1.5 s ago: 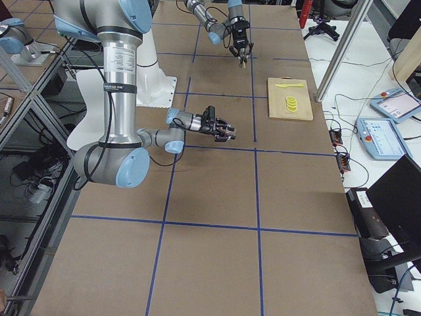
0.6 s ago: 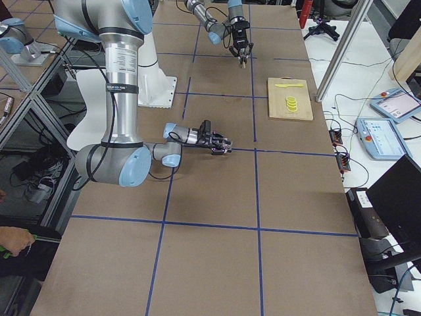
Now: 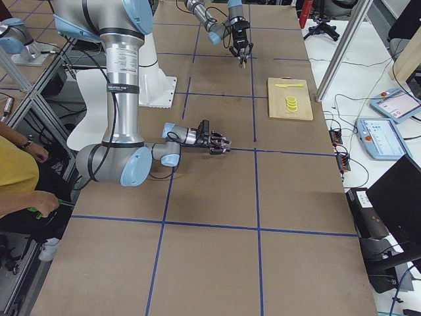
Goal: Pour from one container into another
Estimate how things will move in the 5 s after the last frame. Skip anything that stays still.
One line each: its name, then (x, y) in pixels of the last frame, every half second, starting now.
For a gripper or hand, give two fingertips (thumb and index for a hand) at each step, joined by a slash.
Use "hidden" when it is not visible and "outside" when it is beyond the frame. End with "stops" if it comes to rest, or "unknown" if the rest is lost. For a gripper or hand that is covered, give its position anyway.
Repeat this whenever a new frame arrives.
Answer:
metal jigger: (243, 59) (243, 59) (243, 59) (243, 59) (243, 59) (243, 59) (243, 59) (244, 58) (244, 58) (245, 57) (244, 49)
green-handled reacher stick: (56, 208) (50, 196) (44, 184) (43, 176) (46, 172) (57, 170) (68, 169) (76, 168) hidden hidden hidden
hand on the left: (59, 203)/(50, 212) (45, 177)/(36, 186) (31, 152)/(23, 160) (27, 136)/(19, 144) (33, 129)/(26, 137) (48, 130)/(42, 138) (65, 134)/(60, 141) (76, 136)/(72, 143) outside outside outside
hand on the right: (47, 154)/(43, 161) (60, 148)/(55, 154) (73, 141)/(67, 147) (81, 138)/(74, 143) (84, 138)/(77, 143) (82, 139)/(75, 145) (78, 141)/(73, 146) (78, 140)/(73, 146) (83, 137)/(79, 142) (87, 134)/(84, 138) (86, 135)/(84, 140)
robot's right gripper: (230, 143)/(230, 150) (230, 144)/(230, 151) (230, 144)/(230, 151) (228, 142)/(228, 155) (229, 138)/(229, 151) (231, 122)/(232, 135) (238, 120)/(241, 133) (258, 133)/(261, 148) (270, 153)/(275, 170) (260, 174)/(265, 196) (248, 185)/(249, 208)

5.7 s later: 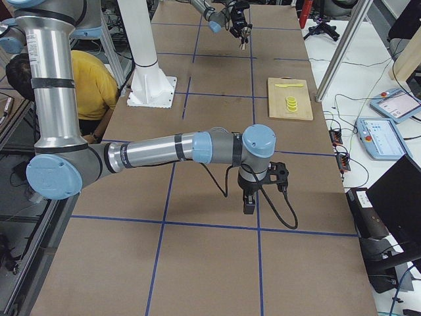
metal jigger: (244, 39) (241, 28) (246, 22) (253, 17) (252, 21) (251, 25) (249, 27) (244, 31) (238, 36) (233, 40) (230, 43)
robot's left gripper: (245, 46)/(242, 46) (242, 32)/(239, 33) (249, 23)/(247, 24) (254, 23)/(253, 24) (253, 28)/(253, 29) (250, 32)/(251, 33) (248, 33)/(249, 34) (243, 35)/(244, 37) (235, 43)/(236, 44) (230, 48)/(231, 50) (228, 51)/(228, 52)
robot's right gripper: (246, 187)/(247, 211) (245, 188)/(246, 212) (244, 189)/(245, 212) (243, 190)/(244, 213) (243, 190)/(243, 213) (242, 190)/(243, 213) (242, 190)/(242, 213) (242, 190)/(242, 214) (240, 191)/(240, 215) stops

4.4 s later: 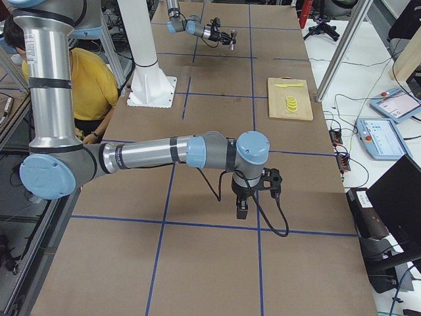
metal jigger: (233, 40) (230, 43) (227, 45) (225, 47) stops

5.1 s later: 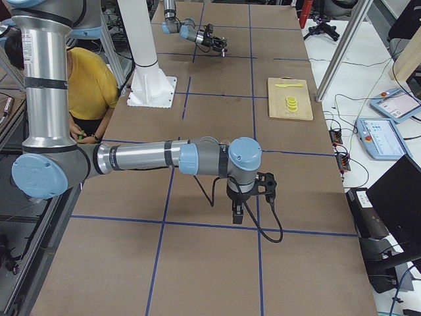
green-handled reacher stick: (81, 167) (81, 166) (81, 165) (80, 165) (79, 166) (78, 167) (77, 168) (76, 171) (74, 174) stops
hand on the left: (86, 134)/(80, 140) (84, 134)/(79, 140) (83, 134)/(78, 140) (79, 136)/(76, 141) outside outside outside outside outside (75, 138)/(72, 142) (80, 138)/(76, 143)
robot's left gripper: (225, 49)/(225, 54) (225, 45)/(225, 51) (226, 40)/(227, 45) (227, 31)/(228, 35) (227, 23)/(226, 29) (230, 22)/(226, 29) (232, 26)/(228, 33) (234, 35)/(228, 42) (247, 37)/(239, 47) (267, 25)/(258, 34) outside/(267, 3)
robot's right gripper: (236, 196)/(236, 220) (236, 196)/(236, 220) (236, 196)/(236, 220) (236, 196)/(236, 220) (236, 196)/(236, 220) (237, 196)/(237, 219) (236, 197)/(236, 220) (236, 198)/(235, 222) (234, 200)/(233, 223) (231, 202)/(230, 225) (228, 204)/(226, 228)

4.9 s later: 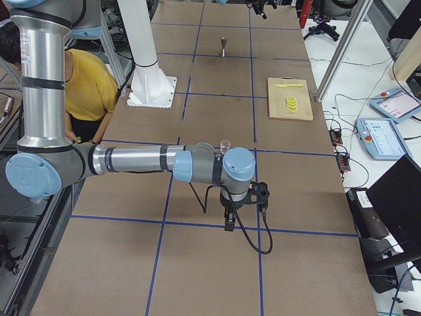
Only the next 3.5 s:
robot's left gripper: (275, 2)/(266, 12) outside outside/(241, 0) outside/(234, 4) stops
robot's right gripper: (228, 203)/(227, 227) (226, 206)/(224, 230) (225, 208)/(223, 231) stops

